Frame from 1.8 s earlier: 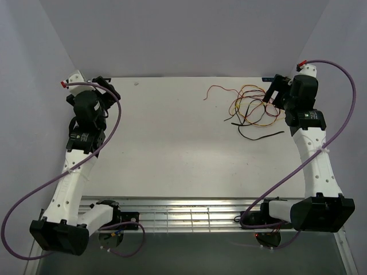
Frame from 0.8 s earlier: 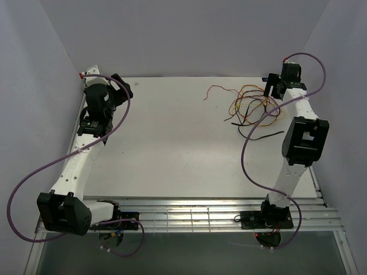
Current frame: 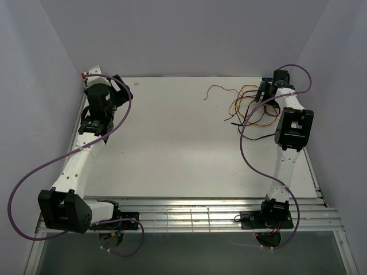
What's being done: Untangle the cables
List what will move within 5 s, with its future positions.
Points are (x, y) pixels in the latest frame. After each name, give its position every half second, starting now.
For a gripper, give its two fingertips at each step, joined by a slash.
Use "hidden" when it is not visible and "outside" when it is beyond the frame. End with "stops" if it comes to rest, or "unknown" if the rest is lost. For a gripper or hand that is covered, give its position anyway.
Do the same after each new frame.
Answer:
thin red cable: (243, 101) (242, 100) (231, 99) (193, 95) (170, 107) (179, 137) (179, 137) (179, 137) (181, 134) (183, 123) (184, 119)
thin black cable: (252, 108) (251, 107) (239, 104) (202, 95) (181, 105) (191, 138) (192, 137) (192, 137) (192, 134) (193, 128) (195, 126)
thick red cable: (256, 106) (255, 106) (245, 103) (207, 92) (187, 99) (197, 131) stops
thin yellow cable: (258, 108) (257, 108) (246, 106) (208, 94) (188, 101) (202, 132) stops
flat black cable: (254, 123) (254, 123) (252, 121) (210, 118) (179, 124) (178, 139) stops
robot's left gripper: (109, 95)/(127, 87) (105, 94)/(123, 86) (106, 92)/(125, 84) (123, 94)/(140, 90) (124, 99)/(141, 95) (135, 114)/(150, 109) (159, 138)/(174, 136) (162, 151)/(176, 152) (172, 153)/(172, 153) (186, 110)/(186, 110) (193, 101)/(193, 101)
robot's right gripper: (258, 102)/(273, 107) (260, 106)/(263, 107) (253, 100)/(254, 100) (207, 69)/(207, 68) (194, 88)/(194, 88) (198, 123)/(213, 118) (208, 133)/(224, 127) (208, 132)/(224, 127) (211, 133)/(226, 128) (205, 133)/(219, 128) (197, 119)/(209, 117)

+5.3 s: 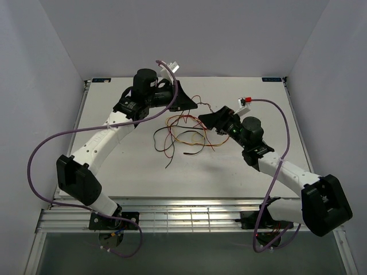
thin red cable: (186, 120) (188, 121) (188, 122) (189, 122) (190, 121) (194, 113) (186, 88) (162, 64) (143, 71) (152, 96) (174, 120)
thin black cable: (196, 126) (197, 126) (197, 126) (197, 126) (198, 127) (209, 124) (234, 97) (247, 68) (242, 70) (225, 89) (212, 99)
robot's left gripper: (197, 106)/(197, 106) (202, 112)/(202, 112) (206, 115)/(206, 115) (208, 116)/(208, 116) (208, 115)/(208, 115) (188, 88)/(188, 88) (157, 67)/(157, 67) (92, 39)/(92, 39) (83, 53)/(83, 53) (115, 78)/(115, 78) (158, 122)/(165, 124)
robot's right gripper: (199, 116)/(208, 119) (197, 109)/(205, 115) (193, 101)/(200, 109) (193, 103)/(196, 106) (196, 106)/(196, 106) (229, 116)/(230, 116) (287, 92)/(287, 93) (323, 53)/(323, 53) (323, 57)/(323, 57) (279, 70)/(279, 70) (234, 64)/(235, 64)

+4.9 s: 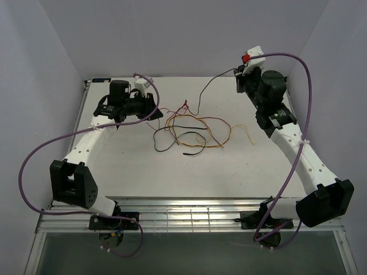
thin red cable: (173, 119) (176, 125) (181, 128) (183, 129) (184, 130) (186, 138) (188, 145) (187, 146) (187, 146) (185, 146) (179, 148)
thin black cable: (212, 100) (211, 96) (214, 92) (215, 92) (217, 95) (221, 107) (224, 120) (222, 130) (218, 136) (217, 137) (212, 140)
robot's left gripper: (160, 113)/(162, 114) (154, 120)/(168, 126) (180, 128)/(191, 132) (195, 121)/(209, 126) (198, 116)/(209, 118) (200, 128)/(200, 128) (205, 152)/(205, 152) (202, 152)/(202, 152) (204, 149)/(204, 149) (202, 152)/(202, 152) (188, 157)/(188, 157)
robot's right gripper: (235, 70)/(236, 70) (231, 56)/(231, 56) (236, 53)/(236, 53) (234, 58)/(234, 58) (238, 60)/(239, 60) (259, 64)/(259, 64) (255, 99)/(255, 99) (236, 114)/(248, 114) (211, 128)/(221, 119) (197, 136)/(209, 127) (196, 134)/(209, 128)

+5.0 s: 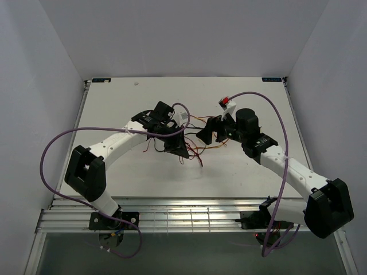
thin red cable: (179, 148) (178, 148) (178, 148) (178, 148) (179, 147) (180, 146) (180, 139) (158, 123) (134, 113) (128, 70) (130, 45)
thin black cable: (212, 140) (211, 140) (211, 140) (210, 138) (206, 131) (202, 125) (212, 114) (231, 96) (300, 89) (326, 81) (315, 70)
thick red cable: (201, 131) (201, 131) (201, 131) (201, 131) (201, 131) (201, 131) (201, 131) (201, 131) (201, 131) (195, 125) (189, 122)
thin yellow cable: (206, 133) (206, 133) (206, 133) (206, 133) (206, 133) (206, 133) (206, 133) (206, 133) (206, 133) (199, 129) (192, 128)
flat black cable: (179, 139) (179, 139) (179, 139) (179, 139) (179, 139) (179, 139) (179, 139) (181, 140) (181, 140) (177, 131) (174, 127)
robot's left gripper: (188, 157)/(188, 157) (184, 158)/(184, 158) (184, 157)/(184, 157) (185, 155)/(185, 155) (186, 154)/(186, 154) (188, 155)/(190, 155) (191, 152)/(191, 152) (153, 124)/(153, 124) (113, 105)/(113, 105) (100, 34)/(100, 34) outside
robot's right gripper: (196, 134)/(209, 128) (186, 129)/(195, 137) (183, 119)/(188, 131) (173, 117)/(175, 122) (184, 109)/(185, 109) (184, 103)/(184, 103) (200, 92)/(200, 92) (285, 73)/(286, 73) (329, 59)/(329, 59) (326, 49)/(326, 49) (312, 42)/(312, 42)

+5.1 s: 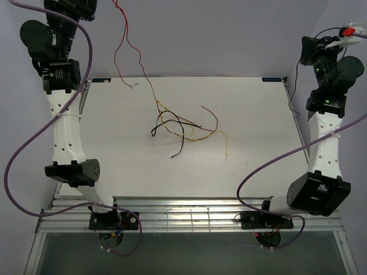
thin red cable: (130, 43) (135, 46) (133, 53) (118, 71) (113, 87) (112, 88) stops
thin black cable: (313, 66) (283, 52) (256, 90) (250, 87) (254, 87) stops
thick red cable: (188, 122) (182, 128) (182, 128) (182, 128) (182, 128) (182, 128) (182, 128) (182, 128) (182, 127) (179, 127) (178, 126)
thin yellow cable: (190, 128) (186, 133) (186, 133) (186, 133) (186, 133) (186, 133) (186, 133) (186, 133) (185, 131) stops
flat black cable: (173, 128) (169, 137) stops
robot's left gripper: outside (115, 4)/(115, 4) (118, 20)/(118, 20) (103, 44)/(103, 44) (96, 76)/(100, 74) (105, 86)/(120, 80) (133, 90)/(147, 86) (149, 96)/(163, 94) (179, 114)/(191, 112) (196, 114)/(206, 112) (205, 114)/(205, 114)
robot's right gripper: (305, 37)/(306, 37) (284, 18)/(284, 18) (258, 76)/(259, 76) (257, 89)/(271, 97) (272, 102)/(290, 109) (242, 111)/(258, 111) (222, 135)/(237, 132) (227, 134)/(227, 133) (224, 120)/(225, 120) (215, 119)/(215, 119) (213, 118)/(214, 118)

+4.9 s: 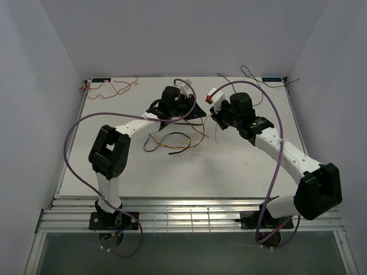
thin black cable: (256, 87) (256, 87) (256, 87) (256, 87) (256, 87) (256, 87) (256, 87) (256, 87) (255, 87) (247, 91) (241, 94)
thick red cable: (178, 127) (177, 113) (171, 60) (171, 67) (145, 63) (139, 81) (129, 83) (121, 79) (111, 93) (134, 104) (156, 117)
thin yellow cable: (183, 131) (190, 122) (214, 88) (232, 84) (227, 81) (240, 96) (244, 92) (255, 82) (254, 99) (236, 101) (224, 93)
robot's left gripper: (204, 115)/(206, 114) (195, 99)/(195, 99) (150, 34)/(150, 34) (115, 26)/(115, 26) (74, 28)/(74, 28) (54, 45)/(54, 45) (41, 42)/(41, 42) (35, 39)/(35, 39) (7, 65)/(7, 65) (50, 56)/(50, 56) (119, 106)/(119, 106)
robot's right gripper: (213, 117)/(213, 117) (232, 108)/(233, 108) (279, 60)/(280, 60) (319, 48)/(319, 48) (344, 51)/(344, 51) (363, 55)/(363, 55) outside outside outside (340, 49)/(341, 49) (281, 41)/(282, 41)

